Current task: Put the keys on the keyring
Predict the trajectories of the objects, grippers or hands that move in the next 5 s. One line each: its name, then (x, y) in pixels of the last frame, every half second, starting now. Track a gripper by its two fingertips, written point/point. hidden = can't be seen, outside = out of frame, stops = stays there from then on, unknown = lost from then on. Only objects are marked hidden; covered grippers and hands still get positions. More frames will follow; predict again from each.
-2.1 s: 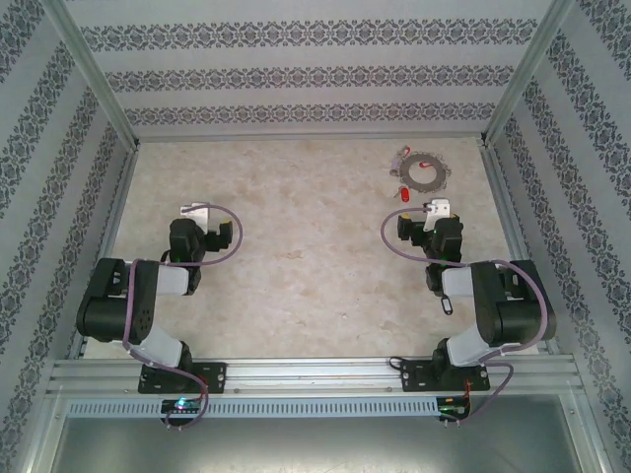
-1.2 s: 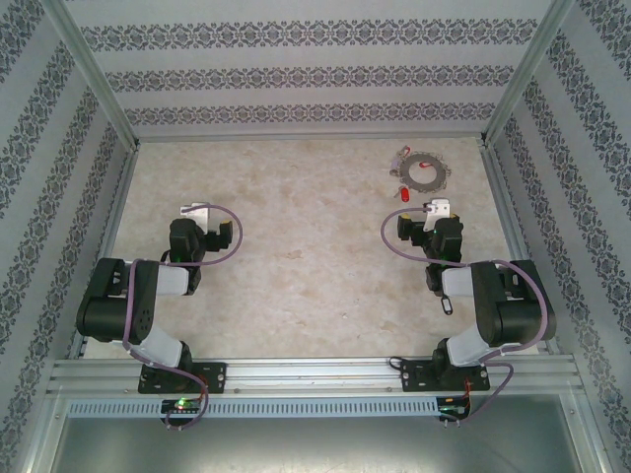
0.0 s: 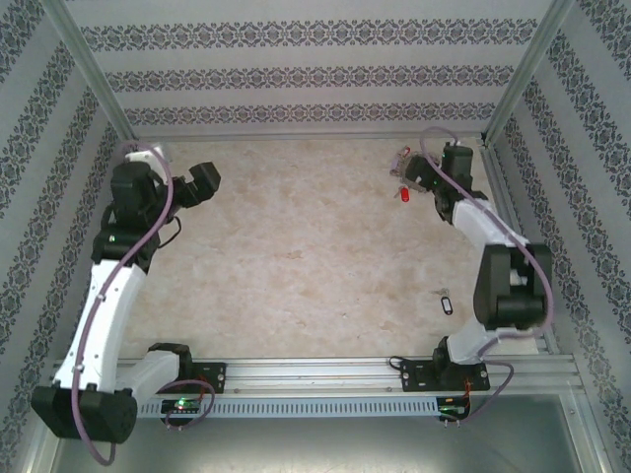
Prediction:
large metal keyring disc with tagged keys: (422, 172) (422, 172) (419, 172) (384, 194) (331, 230) stops
robot's left gripper: (180, 180)/(213, 169) (199, 219)/(232, 211) (190, 218)/(223, 209) (190, 219)/(224, 210) (191, 219)/(224, 210) (195, 222)/(227, 213) stops
robot's right gripper: (417, 165)/(447, 179) (395, 161)/(418, 179) (381, 162)/(403, 179) (334, 188)/(361, 199) (266, 227)/(296, 231) (327, 231)/(344, 230) (339, 241)/(351, 240) (354, 231)/(364, 232) (326, 245)/(337, 244) (336, 248)/(343, 246) (338, 251)/(351, 248)

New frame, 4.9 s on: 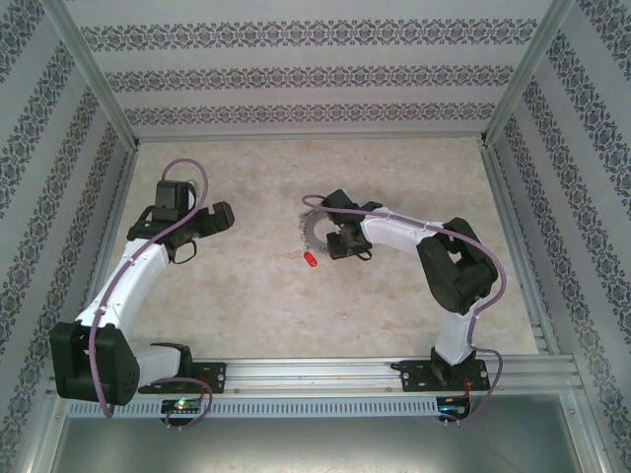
robot's right gripper: (338, 252)/(350, 248) (344, 249)/(355, 246) (351, 240)/(363, 238) (356, 224)/(369, 223) (350, 248)/(358, 248) (351, 243)/(355, 244) (348, 250)/(352, 251) (344, 247)/(349, 249) (344, 249)/(349, 252) (342, 249)/(347, 251) (341, 245)/(346, 247)

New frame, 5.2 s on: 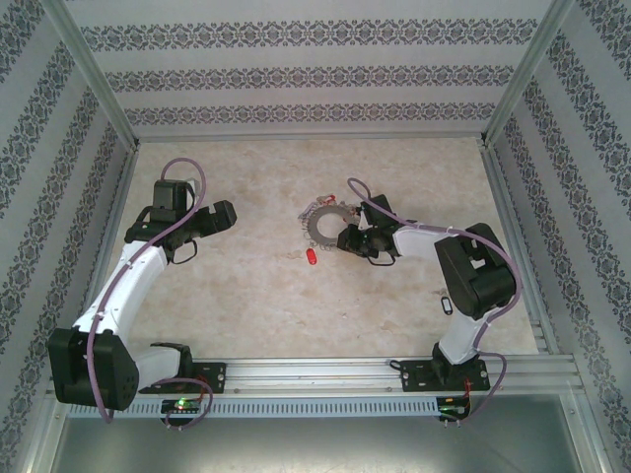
large metal keyring disc with tagged keys: (330, 226) (328, 225) (328, 225) (328, 225) (328, 225) (325, 226) (322, 233) (321, 248) (321, 258) (318, 260) (314, 263)
robot's left gripper: (198, 224)/(230, 214) (198, 224)/(230, 214) (198, 224)/(230, 214) (196, 222)/(228, 212) (196, 222)/(228, 213) (247, 216)/(277, 226) (281, 244)/(294, 266) (304, 263)/(306, 274) (307, 248)/(310, 261) (306, 246)/(309, 257) (307, 246)/(307, 246)
robot's right gripper: (340, 244)/(345, 247) (338, 245)/(342, 246) (337, 243)/(340, 244) (335, 242)/(339, 243) (336, 243)/(339, 244) (336, 244)/(336, 244) (331, 244)/(331, 244) (322, 250)/(322, 250) (315, 250)/(315, 250) (313, 246)/(313, 246) (310, 246)/(310, 246)

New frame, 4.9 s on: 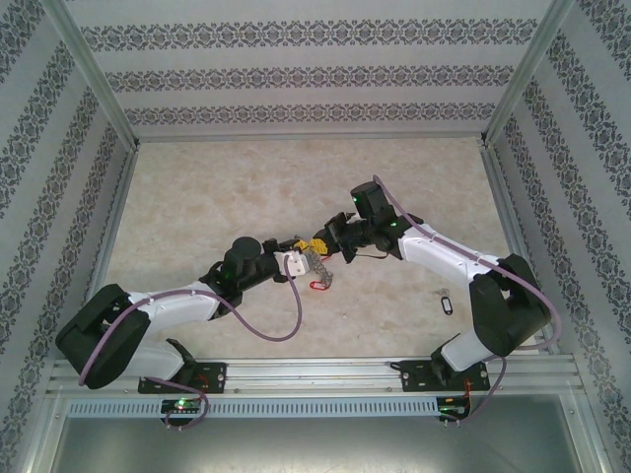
large metal keyring disc with tagged keys: (314, 264) (313, 261) (313, 268) (313, 275) (316, 281) (313, 286) stops
robot's left gripper: (307, 245)/(308, 248) (309, 244)/(309, 245) (313, 240)/(313, 241) (314, 251)/(314, 252) (317, 259)/(317, 260) (312, 266)/(312, 267) (309, 268)/(309, 268) stops
robot's right gripper: (311, 246)/(311, 246) (318, 232)/(321, 238) (331, 222)/(338, 216) (320, 265)/(321, 255) (318, 263)/(318, 255) (318, 268)/(318, 257) (320, 270)/(320, 257) (311, 267)/(311, 257) (310, 267)/(310, 260) stops

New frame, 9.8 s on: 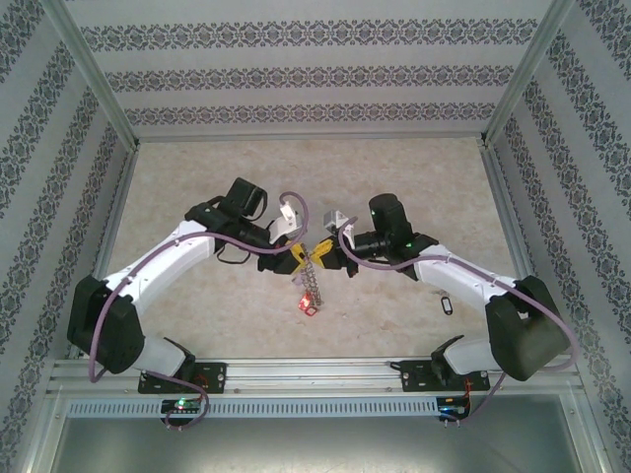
robot's left gripper: (304, 258)/(305, 267) (305, 250)/(306, 259) (301, 245)/(304, 257) (304, 253)/(305, 263) (303, 260)/(303, 261) stops
robot's right gripper: (312, 257)/(312, 257) (310, 255)/(310, 255) (307, 258)/(307, 258) (306, 260)/(306, 260) (305, 264)/(305, 261) (311, 267)/(311, 258) (310, 266)/(309, 261) (306, 270)/(306, 269) (304, 268)/(304, 268) (303, 269)/(303, 269) (314, 272)/(316, 256)

